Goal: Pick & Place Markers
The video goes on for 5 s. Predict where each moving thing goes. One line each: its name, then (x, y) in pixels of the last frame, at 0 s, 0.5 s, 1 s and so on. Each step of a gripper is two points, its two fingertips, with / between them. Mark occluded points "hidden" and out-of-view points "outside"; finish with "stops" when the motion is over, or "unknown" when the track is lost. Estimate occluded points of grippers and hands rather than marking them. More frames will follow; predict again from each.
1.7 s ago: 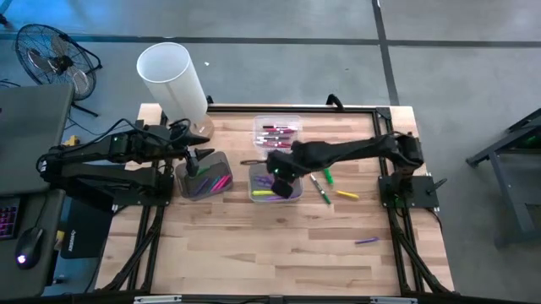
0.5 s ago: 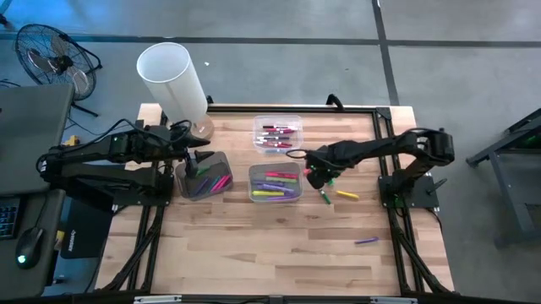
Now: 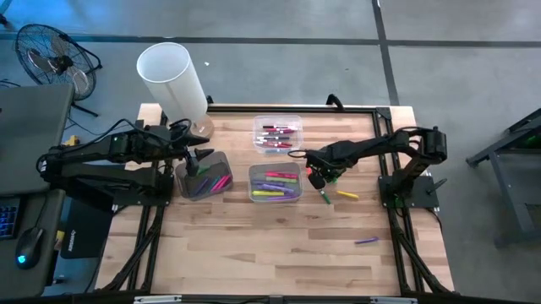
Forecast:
thick green marker: (330, 173) hidden hidden hidden hidden hidden (283, 181) stops
white marker with green cap: (320, 189) (320, 189) (320, 189) (320, 189) (320, 189) (320, 189) (320, 189) hidden (320, 147) hidden hidden
robot's right gripper: (328, 175)/(331, 173) (328, 163)/(331, 161) (284, 160)/(286, 158) (285, 185)/(288, 181) (303, 181)/(306, 177) (310, 188)/(314, 184) (319, 196)/(323, 194) (332, 193)/(334, 192) (330, 180)/(331, 179) (302, 128)/(303, 127) (288, 138)/(291, 133)

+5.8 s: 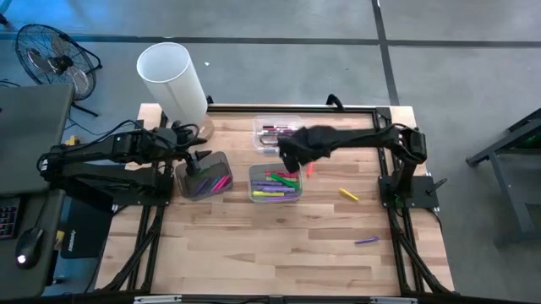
robot's right gripper: (305, 152)/(311, 148) (306, 162)/(313, 161) (311, 162)/(318, 162) (313, 163)/(320, 163) (315, 158)/(322, 158) (311, 159)/(318, 160) (310, 163)/(317, 164) (309, 163)/(316, 164) (309, 158)/(316, 158) (314, 160)/(320, 161) (315, 167)/(322, 167)

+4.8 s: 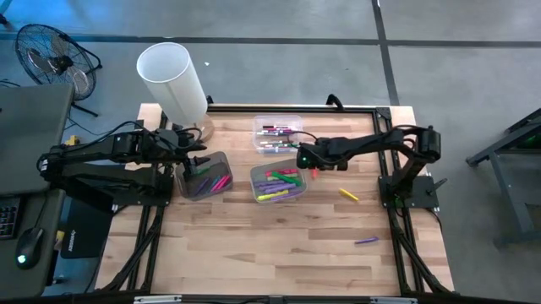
orange marker: (314, 168) (319, 171) (322, 171) (322, 171) (323, 172) (329, 176) hidden (313, 164) (303, 174) stops
robot's left gripper: (207, 148)/(210, 158) (207, 148)/(210, 158) (207, 148)/(210, 158) (207, 148)/(210, 158) (207, 148)/(210, 158) (209, 150)/(212, 160) (228, 149)/(231, 157) (274, 157)/(275, 167) (304, 170)/(304, 180) stops
robot's right gripper: (312, 163)/(319, 164) (315, 164)/(322, 164) (320, 163)/(327, 163) (321, 163)/(328, 163) (323, 173)/(330, 173) (329, 178)/(331, 178) (330, 163)/(331, 163) (311, 169)/(312, 167) (302, 179)/(303, 177) stops

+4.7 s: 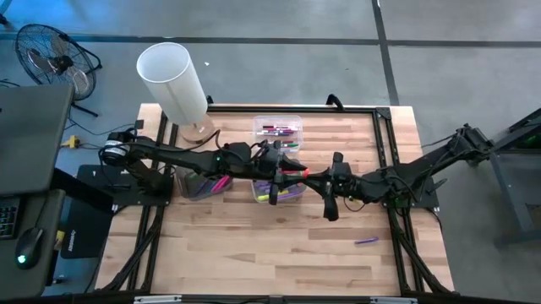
orange marker: (305, 175) (303, 172) (302, 172) (302, 172) (300, 172) (297, 171) hidden hidden (189, 188) stops
robot's left gripper: (307, 169)/(307, 178) (307, 169)/(307, 178) (307, 167)/(307, 176) (306, 170)/(307, 174) (306, 171)/(306, 174) (278, 159)/(279, 161) (216, 172)/(217, 174) (212, 173)/(217, 181) (234, 158)/(239, 167) (239, 156)/(244, 164) (240, 155)/(244, 164)
robot's right gripper: (302, 181)/(303, 179) (300, 177)/(301, 175) (299, 177)/(299, 175) (299, 177)/(299, 175) (299, 177)/(300, 173) (302, 182)/(304, 175) (305, 189)/(308, 183) (305, 187)/(308, 181) (323, 183)/(327, 178) (345, 194)/(348, 188) (345, 198)/(348, 194)

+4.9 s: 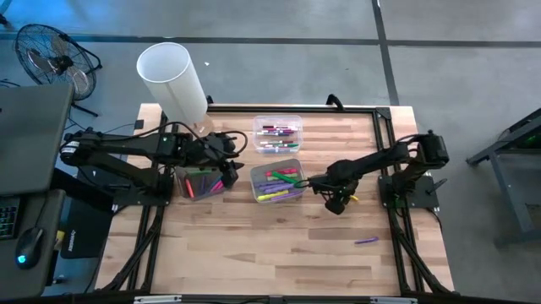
yellow marker: (348, 194) (335, 182) (316, 175) (299, 176) (295, 175) (285, 173) hidden hidden hidden hidden hidden
robot's left gripper: (239, 156)/(244, 164) (258, 163)/(261, 173) (296, 168)/(297, 183) (302, 174)/(302, 188) (301, 182)/(301, 184) (299, 184)/(299, 186) (230, 174)/(231, 176) (196, 182)/(197, 184) (199, 178)/(199, 180) (203, 171)/(205, 182) (203, 171)/(206, 184)
robot's right gripper: (346, 198)/(349, 192) (342, 197)/(343, 195) (317, 170)/(318, 169) (297, 176)/(298, 174) (293, 175)/(294, 174) (293, 178)/(295, 172) (302, 183)/(305, 176) (307, 181)/(311, 176) (292, 202)/(292, 202) (331, 230)/(332, 229) (358, 238)/(362, 237)

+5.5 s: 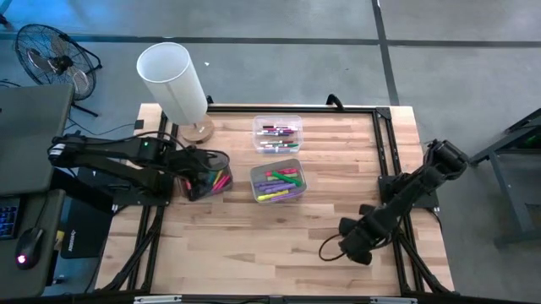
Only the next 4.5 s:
robot's left gripper: (209, 172)/(211, 185) (208, 172)/(213, 184) (211, 171)/(216, 182) (212, 171)/(217, 182) (212, 170)/(218, 181) (214, 167)/(220, 178) (235, 160)/(239, 172) (275, 177)/(274, 192) (290, 182)/(288, 198) (290, 185)/(288, 195)
robot's right gripper: (361, 240)/(362, 236) (367, 245)/(367, 238) (372, 251)/(375, 245) (382, 261)/(380, 252) (379, 256)/(375, 249) (372, 248)/(372, 246) (333, 217)/(334, 215) (299, 183)/(300, 181) (282, 190)/(282, 188) (280, 189)/(281, 187)

